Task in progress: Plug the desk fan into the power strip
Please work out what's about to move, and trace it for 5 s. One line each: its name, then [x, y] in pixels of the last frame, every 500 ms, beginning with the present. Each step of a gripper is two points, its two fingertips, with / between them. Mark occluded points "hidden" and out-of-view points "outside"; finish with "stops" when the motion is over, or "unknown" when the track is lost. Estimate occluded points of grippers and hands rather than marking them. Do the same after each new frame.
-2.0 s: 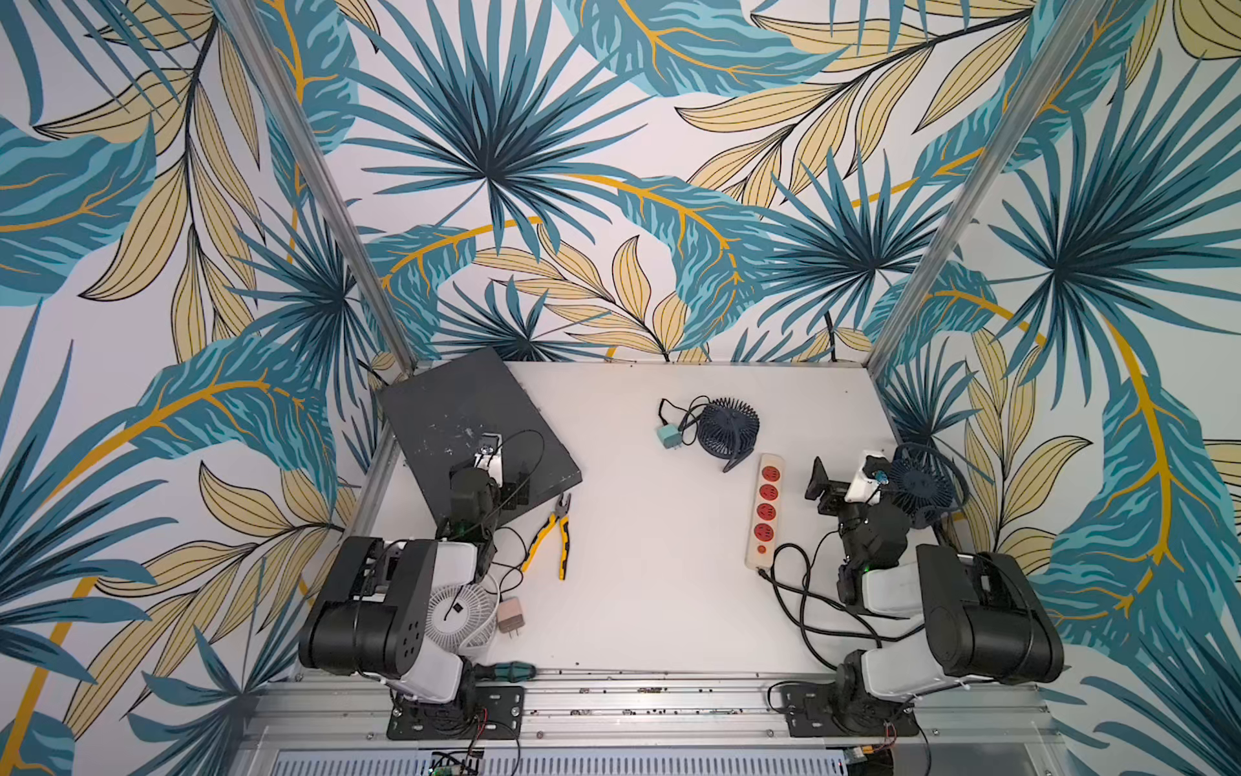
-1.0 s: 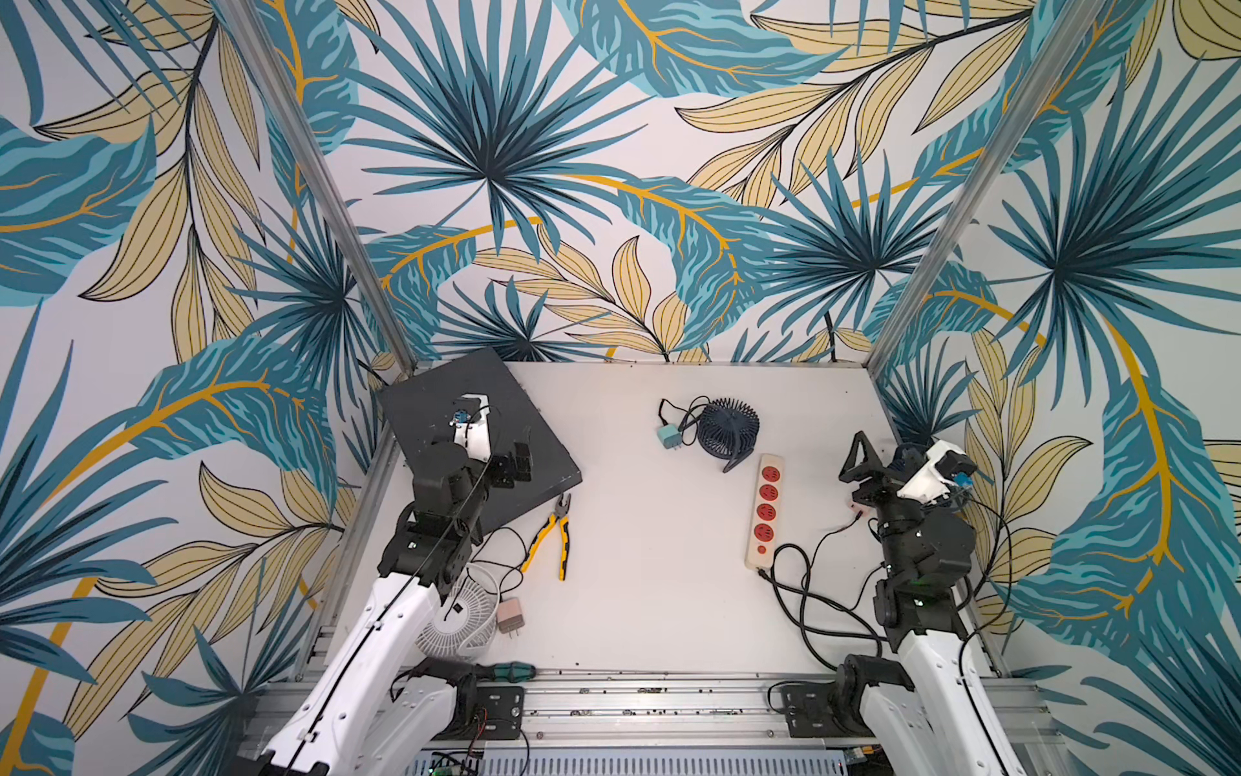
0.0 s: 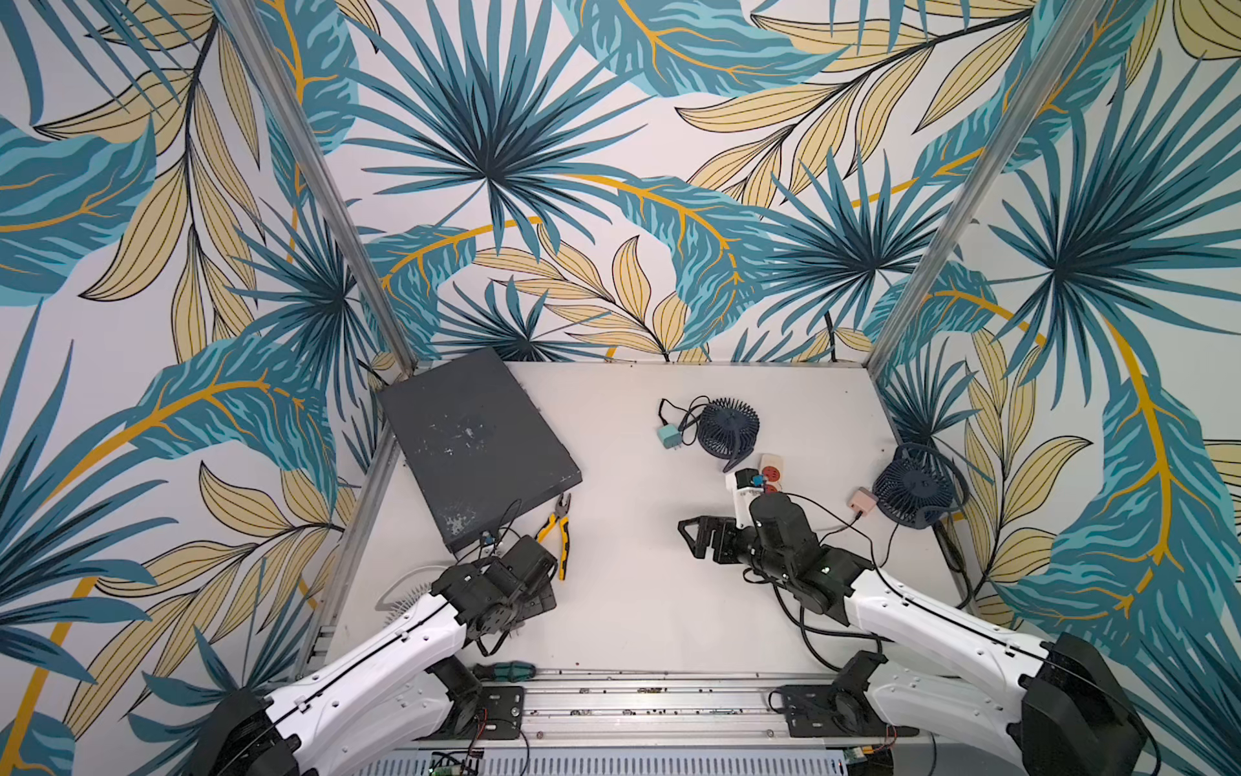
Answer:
cream power strip with red sockets: [766, 512] [766, 512] [766, 512] [764, 512] [728, 517] [667, 522] stops
pink plug adapter: [510, 615] [511, 610] [526, 566] [575, 506] [605, 503] [621, 508] [634, 535] [657, 547] [667, 545] [669, 543] [674, 526]
robot's left gripper: [490, 612]/[541, 592] [498, 620]/[528, 609] [494, 546]/[519, 537] [570, 500]/[593, 506] [600, 503]/[620, 513] [619, 504]/[637, 519] [635, 522]/[648, 546] [649, 536]/[660, 562] [654, 530]/[666, 555] [653, 529]/[665, 553] [620, 518]/[656, 551]
robot's right gripper: [680, 525]/[718, 527] [683, 517]/[722, 523] [757, 505]/[802, 527] [751, 522]/[780, 533] [714, 535]/[737, 539] [655, 544]/[683, 545] [675, 510]/[702, 512] [658, 535]/[673, 532] [654, 534]/[668, 531] [647, 536]/[660, 533] [663, 522]/[674, 520]

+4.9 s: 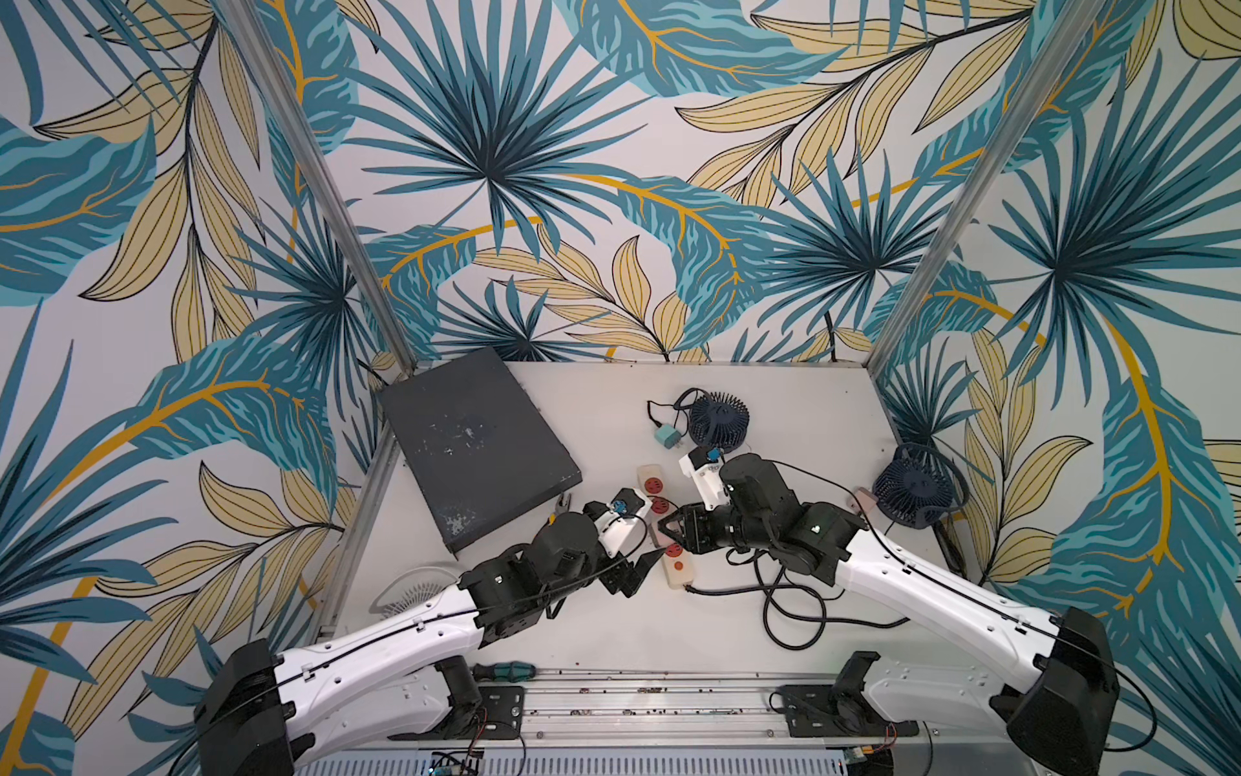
pink plug adapter: [673, 526] [683, 527] [685, 534] [686, 538] [686, 541] [685, 541] [681, 541] stops
robot's left gripper: [628, 513]/[663, 551] [606, 556]/[636, 562] [642, 556]/[668, 560] [646, 565]/[670, 568] [647, 567]/[670, 570] [648, 567]/[670, 570] [650, 566]/[672, 568] [650, 564]/[671, 567] [643, 565]/[665, 567] [631, 560]/[653, 559] [643, 557]/[663, 554]
robot's right gripper: [660, 526]/[670, 524] [674, 522]/[687, 520] [677, 532]/[689, 530] [676, 533]/[688, 531] [679, 537]/[692, 534] [677, 536]/[689, 533] [674, 538]/[686, 535] [671, 540]/[684, 537] [671, 541]/[684, 539] [653, 550]/[693, 543] [667, 539]/[692, 535]

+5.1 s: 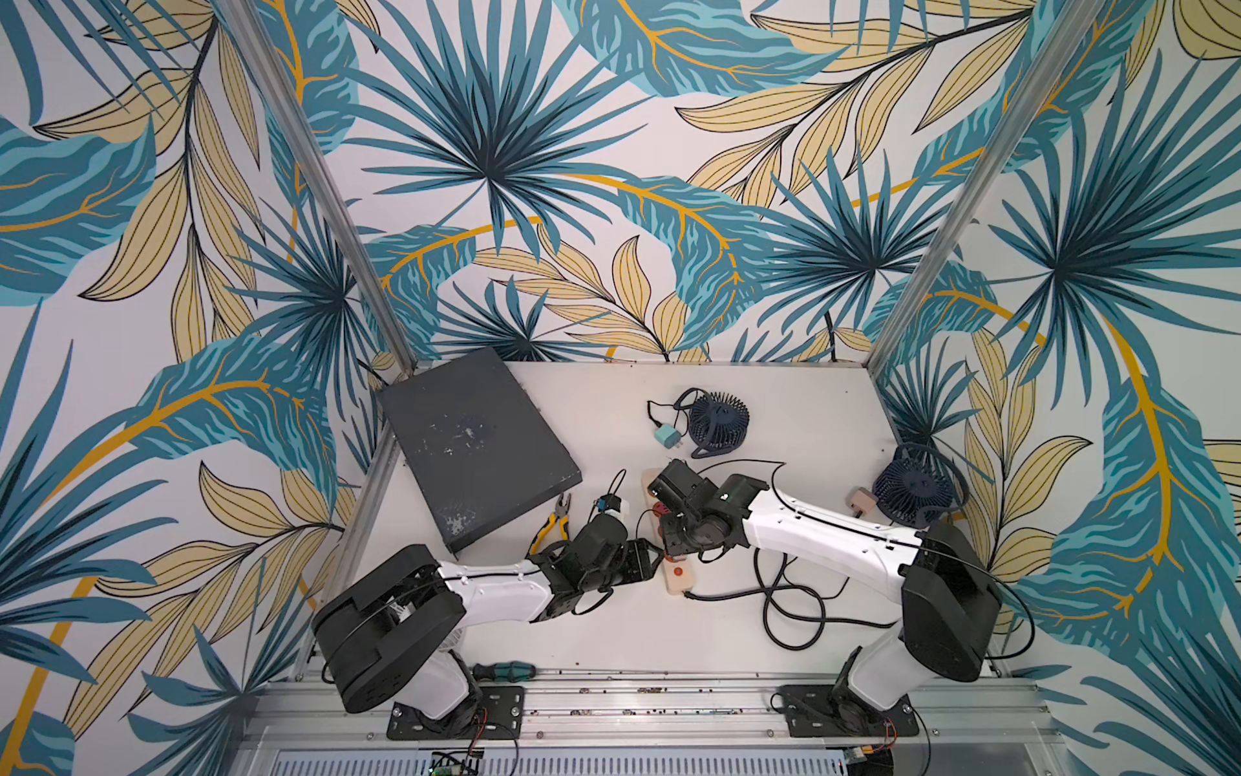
robot's left gripper: [644, 559]/[663, 555] [652, 558]/[665, 556] [656, 560]/[665, 558] [656, 559]/[665, 558] [627, 541]/[657, 542] [553, 506]/[598, 502] [562, 503]/[605, 502] [565, 503]/[608, 503] [566, 507]/[608, 505] [575, 487]/[614, 481] [637, 468]/[674, 466]
robot's right gripper: [667, 539]/[690, 535] [674, 546]/[687, 543] [674, 551]/[687, 547] [673, 552]/[686, 549] [666, 523]/[718, 515] [673, 445]/[717, 436] [656, 410]/[684, 399] [652, 425]/[676, 414] [654, 438]/[668, 430] [656, 426]/[674, 423] [681, 432]/[696, 440]

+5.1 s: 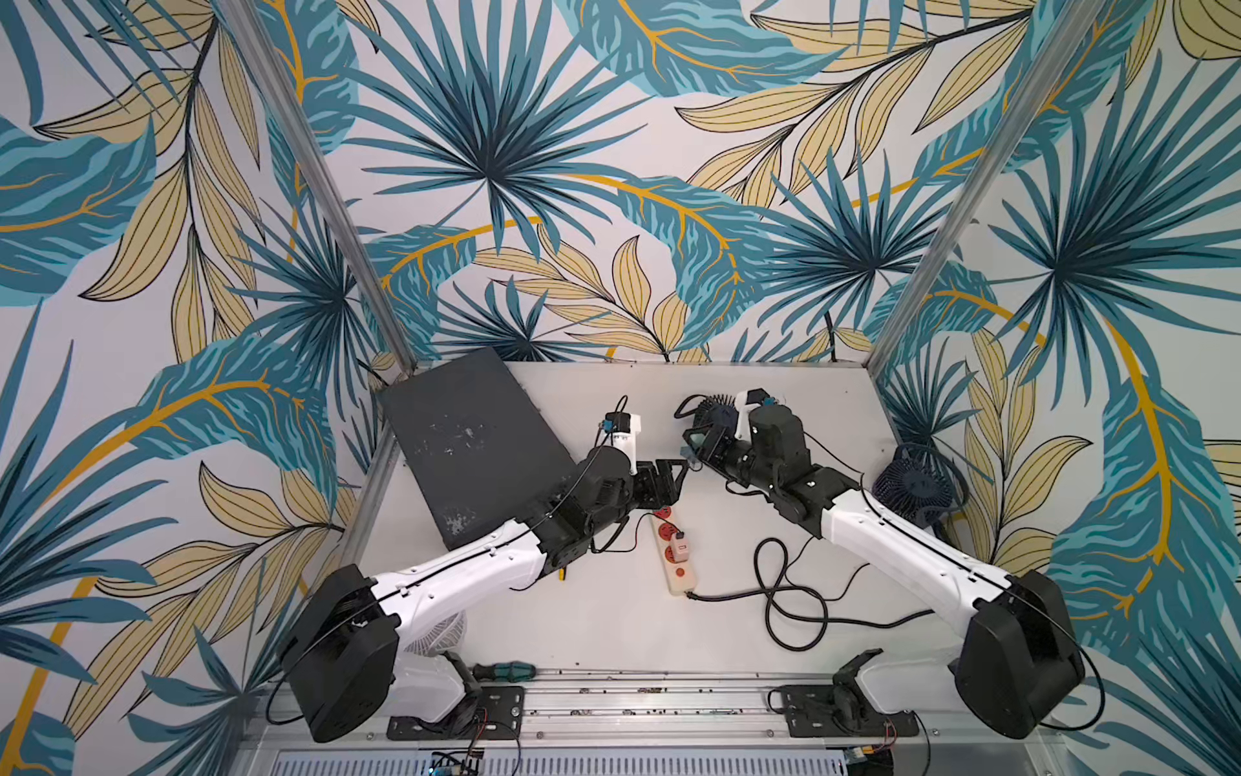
teal plug adapter: [696, 440] [700, 444] [695, 444] [679, 449] [665, 474] [675, 494] [678, 506] [678, 510] [680, 496] [679, 492] [672, 506]
robot's left gripper: [653, 465]/[686, 464] [673, 460]/[701, 459] [692, 453]/[708, 454] [675, 459]/[689, 460] [662, 488]/[672, 491] [672, 507]/[678, 511] [675, 522]/[680, 526] [677, 528]/[681, 532] [646, 506]/[673, 518] [607, 499]/[641, 491] [624, 504]/[651, 496]
robot's right gripper: [685, 433]/[699, 443] [690, 435]/[700, 448] [692, 432]/[698, 445] [702, 448]/[724, 472] [696, 473]/[715, 468] [694, 493]/[695, 487] [689, 506]/[688, 501] [683, 513]/[682, 509] [679, 496]/[681, 493] [689, 479]/[700, 481] [668, 503]/[680, 503]

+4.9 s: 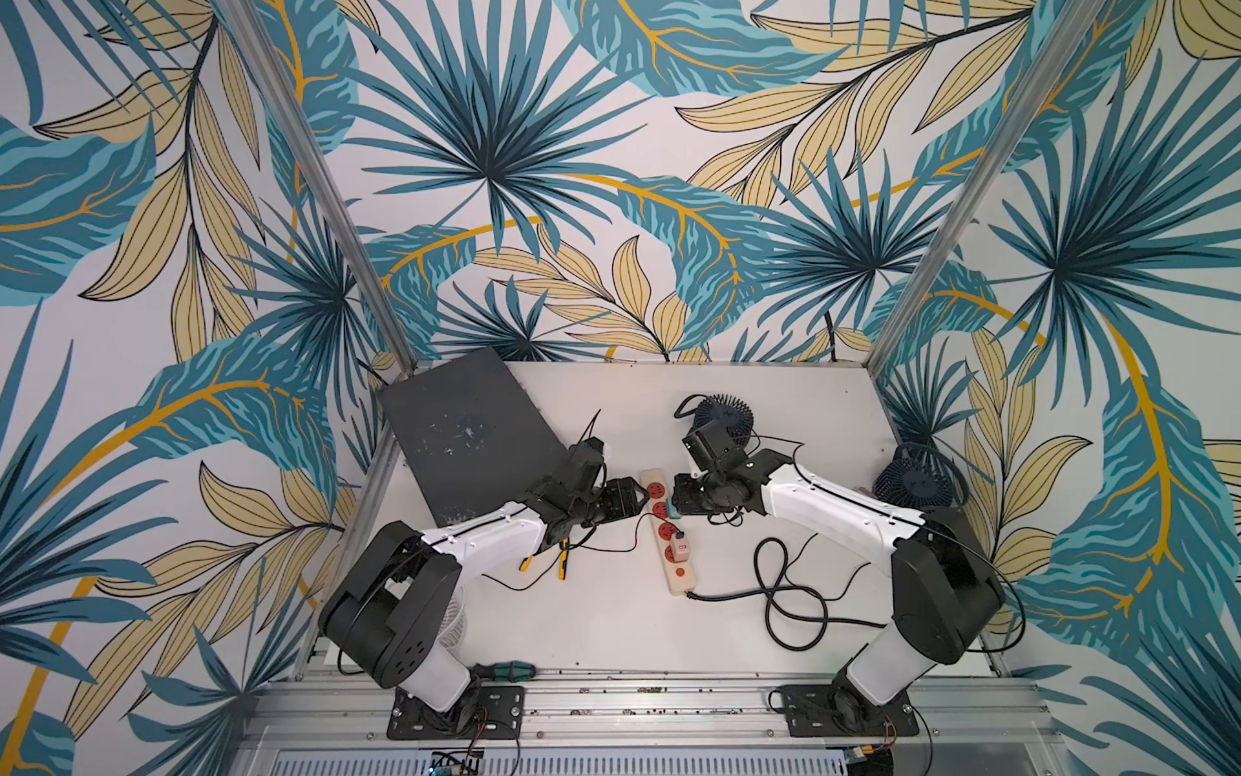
robot's left gripper: [620, 503]/[648, 495] [632, 505]/[656, 499] [635, 509]/[656, 504] [635, 513]/[655, 508] [635, 514]/[655, 509] [636, 513]/[655, 509] [632, 511]/[656, 506] [597, 488]/[636, 486] [565, 507]/[609, 511] stops
robot's right gripper: [673, 501]/[685, 501] [664, 507]/[677, 507] [673, 514]/[686, 513] [671, 518]/[683, 516] [670, 527]/[683, 525] [668, 529]/[680, 527] [663, 530]/[683, 527] [686, 510]/[740, 513] [828, 491]/[869, 528] [848, 493]/[886, 523] [851, 499]/[868, 511]

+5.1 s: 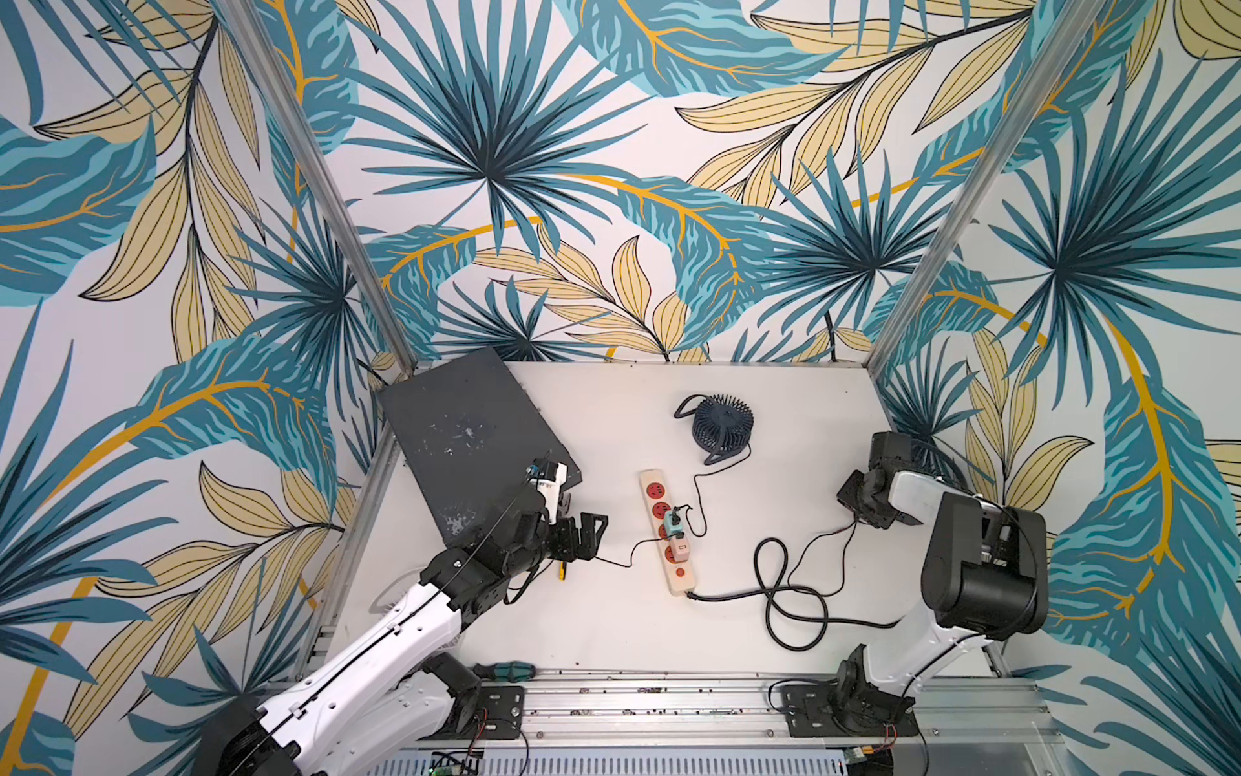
pink plug adapter: [859, 501] [830, 486] [772, 478] [747, 492] [738, 501] [724, 491] [681, 447] [683, 420] [693, 420] stops
larger navy desk fan: [919, 485] [907, 488] [870, 496] [846, 501] stops
robot's left gripper: [562, 515]/[606, 520] [590, 493]/[633, 497] [670, 475]/[706, 477] [714, 490]/[744, 493] [731, 495]/[742, 496] [721, 499]/[732, 500] [667, 445]/[677, 441] [669, 422]/[677, 416] [676, 425]/[683, 419] stops
robot's right gripper: [849, 499]/[866, 511] [809, 489]/[826, 498] [758, 488]/[775, 481] [734, 500]/[750, 486] [727, 507]/[741, 492] [724, 509]/[763, 480] [747, 472]/[778, 478] [720, 432]/[724, 446] [706, 419]/[703, 426] stops

